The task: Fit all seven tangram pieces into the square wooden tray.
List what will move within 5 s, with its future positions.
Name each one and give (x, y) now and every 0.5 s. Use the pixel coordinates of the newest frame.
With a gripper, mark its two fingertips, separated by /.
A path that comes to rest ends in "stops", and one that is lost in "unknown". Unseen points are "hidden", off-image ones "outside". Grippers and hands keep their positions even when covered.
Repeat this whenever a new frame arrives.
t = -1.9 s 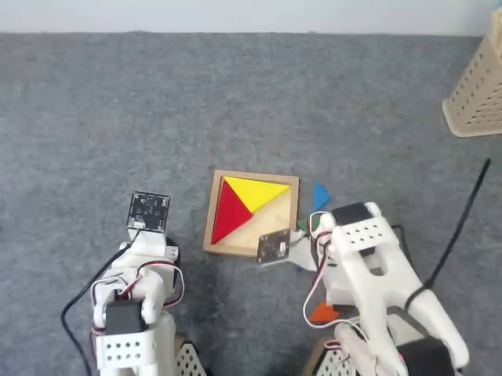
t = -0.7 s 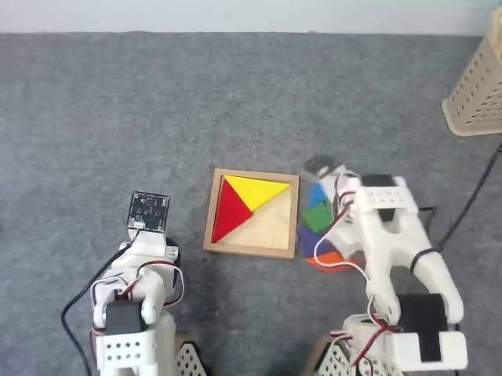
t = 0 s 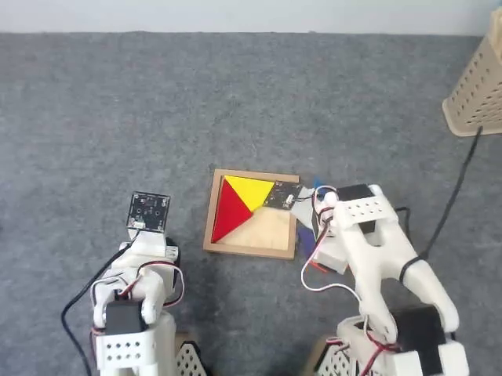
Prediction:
orange parallelogram: (330, 261) (329, 262) (328, 252) (321, 234) (307, 225) (293, 216) (283, 211) (280, 210) (277, 217) (272, 229) (270, 231)
right gripper: (330, 266)/(336, 249) (329, 270)/(335, 253) (325, 259)/(335, 244) (316, 236)/(330, 226) (300, 225)/(316, 216) (285, 214)/(302, 207) (275, 207)/(293, 201) (273, 204)/(289, 199) (272, 212)/(284, 208) (269, 224)/(278, 219) (274, 231)/(281, 226)

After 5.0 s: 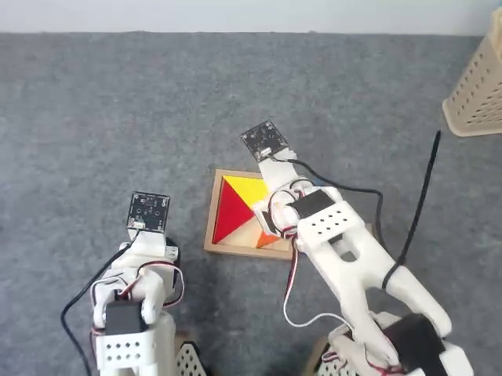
orange parallelogram: (270, 231) (269, 231) hidden (256, 238) (242, 236) (239, 236) (238, 237) (236, 237) (237, 236) (249, 229) (257, 227)
right gripper: (274, 231)/(281, 226) (268, 236)/(275, 230) (254, 248)/(260, 241) (260, 237)/(267, 232) (248, 244)/(254, 238) (243, 244)/(250, 238) (242, 243)/(248, 236) (239, 241)/(245, 235) (239, 239)/(245, 233) (251, 237)/(257, 230) (261, 231)/(267, 225)

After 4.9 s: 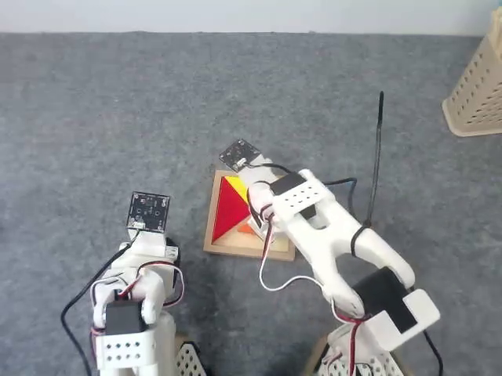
orange parallelogram: (259, 226) (253, 230) (261, 226) (281, 209) stops
small tan triangle: hidden (364, 231) hidden hidden (364, 231) (364, 231) hidden hidden hidden (346, 219) (344, 221)
small blue triangle: hidden (318, 194) hidden hidden (318, 194) (318, 194) (318, 194) (318, 194) (317, 193) (310, 188) (309, 187)
right gripper: (263, 230)/(269, 224) (257, 233)/(263, 226) (264, 225)/(270, 219) (286, 206)/(293, 201) (298, 204)/(306, 198) (344, 223)/(355, 216) (359, 235)/(373, 224) (355, 239)/(368, 225) (350, 239)/(363, 224) (348, 226)/(360, 212) (341, 226)/(350, 211)

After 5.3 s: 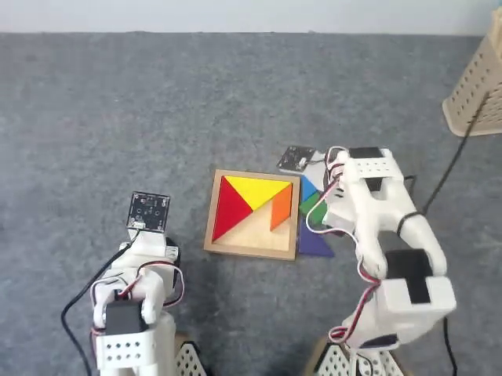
small tan triangle: (342, 222) hidden hidden hidden (260, 217) (260, 218) (259, 219) (259, 221) (259, 222) (260, 221) (262, 217)
right gripper: (336, 228)/(344, 212) (338, 220)/(345, 204) (319, 210)/(326, 195) (282, 213)/(282, 198) (267, 221)/(260, 207) (268, 223)/(258, 209) (268, 225)/(258, 210) (267, 223)/(260, 208) (262, 213)/(267, 201) (257, 217)/(266, 209) (257, 219)/(264, 213)

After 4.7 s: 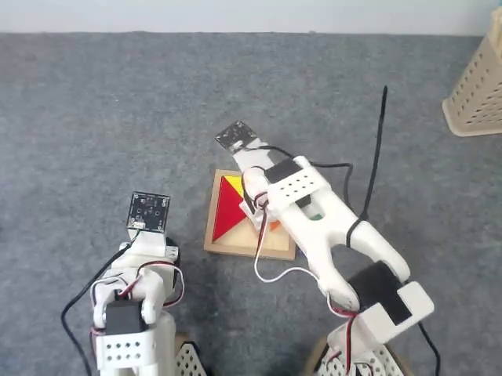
small tan triangle: (260, 220) (263, 215) (266, 211) (266, 211) (266, 211) (266, 211) (266, 211) (266, 211) (266, 211) hidden hidden
right gripper: (256, 223)/(264, 217) (258, 216)/(265, 211) (261, 209)/(269, 203) (281, 198)/(291, 192) (316, 218)/(333, 208) (302, 221)/(324, 204) (312, 219)/(332, 204) (328, 210)/(349, 198) (305, 215)/(326, 203) (254, 234)/(273, 219) (243, 239)/(262, 222)

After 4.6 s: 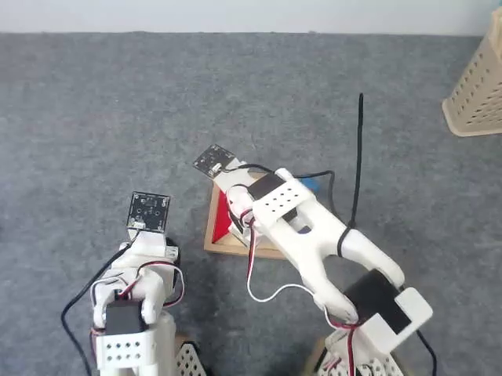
purple triangle: (312, 244) (312, 244) (312, 244) (312, 244) (312, 244) (312, 244) (312, 244) hidden hidden hidden (344, 238)
right gripper: (244, 238)/(263, 222) (243, 239)/(262, 222) (242, 240)/(260, 223) (240, 240)/(260, 223) (242, 238)/(261, 220) (253, 228)/(271, 213) (268, 226)/(286, 211) (280, 239)/(298, 223) (291, 252)/(310, 236) (304, 254)/(322, 239) (334, 240)/(353, 229)

